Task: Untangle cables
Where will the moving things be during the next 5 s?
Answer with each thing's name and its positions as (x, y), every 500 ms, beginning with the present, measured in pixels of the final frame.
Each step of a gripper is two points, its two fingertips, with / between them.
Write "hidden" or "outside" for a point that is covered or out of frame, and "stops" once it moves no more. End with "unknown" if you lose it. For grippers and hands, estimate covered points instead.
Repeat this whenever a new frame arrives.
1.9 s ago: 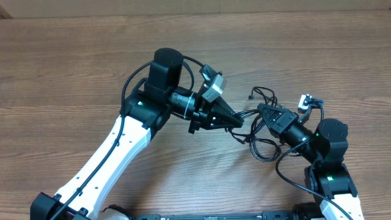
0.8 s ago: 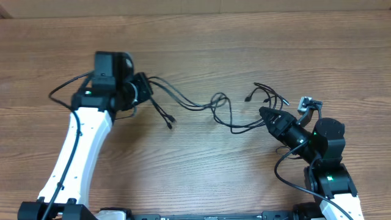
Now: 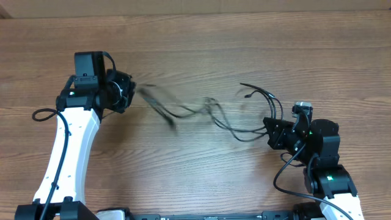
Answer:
black cable: (214, 112) (231, 124) (247, 112) (264, 100) (256, 97) (235, 130) (235, 130) (235, 130) (235, 130) (234, 130) (238, 125)
black cable: (215, 113) (229, 125) (246, 114) (263, 103) (254, 102) (231, 139) (230, 139) (230, 138) (230, 138) (229, 139) (228, 135)
black cable with silver plug: (218, 111) (235, 121) (250, 110) (265, 100) (253, 94) (229, 120) stops
robot's left gripper: (132, 91)/(133, 82) (128, 99)/(146, 77) (147, 99)/(172, 91) (155, 98)/(182, 97) (162, 99)/(188, 100) (162, 99)/(188, 101) (158, 104)/(185, 104) (156, 110)/(183, 109) stops
robot's right gripper: (266, 120)/(266, 120) (268, 117)/(268, 117) (287, 79)/(287, 79) (280, 46)/(280, 46) (270, 35)/(270, 35) (263, 74)/(292, 84) (259, 93)/(289, 104) (234, 131)/(259, 139) (237, 128)/(260, 129) (246, 129)/(259, 128) (258, 126)/(258, 126)

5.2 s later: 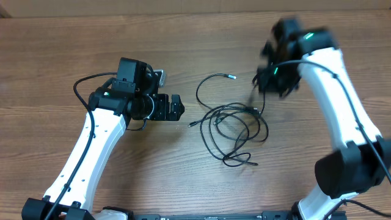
black cable: (239, 122) (259, 95) (262, 85) (253, 83) (250, 82) (248, 82) (254, 78) (227, 81) (208, 74) (196, 73) (192, 54)
black cable: (227, 133) (235, 122) (236, 119) (228, 118) (226, 117) (226, 117) (225, 116) (220, 118) (217, 121) (219, 130) (221, 138)
black cable with silver plug: (228, 117) (240, 120) (247, 127) (250, 132) stops
robot's left gripper: (156, 110)/(183, 109) (156, 109)/(183, 109) (156, 109)/(183, 109) (169, 90)/(194, 93) (225, 85)/(237, 107) (244, 97)/(253, 116) (251, 99)/(251, 99) (248, 57)/(248, 58) (196, 9)/(196, 9) (191, 3)/(191, 2) (206, 8)/(206, 8)
robot's right gripper: (263, 86)/(263, 86) outside outside outside outside outside outside (315, 0)/(350, 17) (269, 33)/(296, 24) (206, 59)/(215, 38) (203, 53)/(206, 46)

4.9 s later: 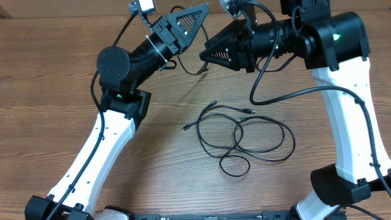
black cable: (192, 52) (191, 67) (206, 61) (269, 34) (337, 50) (369, 71) (376, 90) (375, 95) stops
robot's left gripper: (206, 8)/(206, 8) (209, 13)/(209, 13) (212, 26)/(214, 13) (216, 42)/(224, 36) (198, 78)/(218, 71) (179, 98)/(204, 90) (176, 100)/(201, 91) (175, 102)/(201, 93) (160, 110)/(188, 100) (150, 113)/(179, 105) (149, 115)/(178, 107)
robot's right gripper: (203, 54)/(206, 47) (204, 49)/(207, 42) (216, 31)/(216, 31) outside outside outside outside outside (379, 63)/outside (280, 80)/(304, 93) (254, 105)/(283, 113)

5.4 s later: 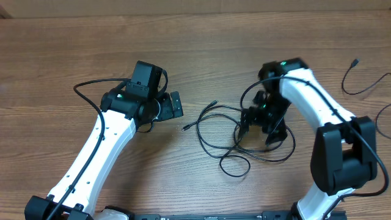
black cable: (221, 138) (219, 140) (219, 140) (219, 140) (219, 140) (219, 124) (230, 93) (252, 44) (292, 20) (355, 26) (360, 36)
black cable with silver plug: (249, 134) (249, 134) (249, 134) (249, 134) (249, 134) (248, 133) (247, 129) (246, 124) stops
robot's right gripper: (241, 139)/(265, 144) (236, 160)/(241, 160) (239, 151)/(239, 151) (240, 154)/(256, 156) (228, 167)/(237, 169) (231, 157)/(231, 157) (240, 74)/(240, 74) outside outside outside outside

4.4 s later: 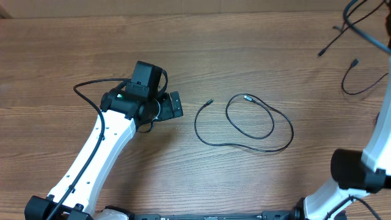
black cable: (353, 24) (360, 34) (360, 47) (360, 60) (360, 65) stops
black cable with silver plug: (246, 124) (246, 124) (246, 124) (246, 124) (246, 124) (246, 124) (246, 124) (248, 125) (251, 125) (230, 116) (270, 135)
robot's right gripper: outside outside outside (380, 12)/outside (318, 25)/(341, 47) (253, 74)/(281, 86) (231, 88)/(257, 99) (233, 105)/(243, 110) (245, 104)/(245, 104) (268, 75)/(268, 75) (339, 91)/(339, 91)

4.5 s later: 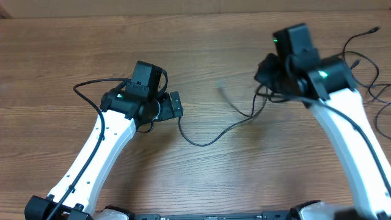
black cable with silver plug: (230, 116) (270, 135) (309, 154) (348, 173) (353, 171) (356, 168) stops
robot's left gripper: (149, 115)/(178, 107) (149, 115)/(178, 107) (149, 115)/(178, 107) (149, 115)/(178, 107) (149, 115)/(178, 107) (149, 114)/(178, 107) (149, 115)/(178, 107) (149, 115)/(178, 107) (149, 115)/(178, 107) (149, 115)/(178, 107) (141, 112)/(172, 109)
robot's right gripper: (268, 75)/(268, 75) (339, 91)/(339, 91) outside outside outside outside outside (329, 72)/(351, 94) (273, 73)/(299, 84) (267, 72)/(293, 83) (267, 72)/(293, 83)

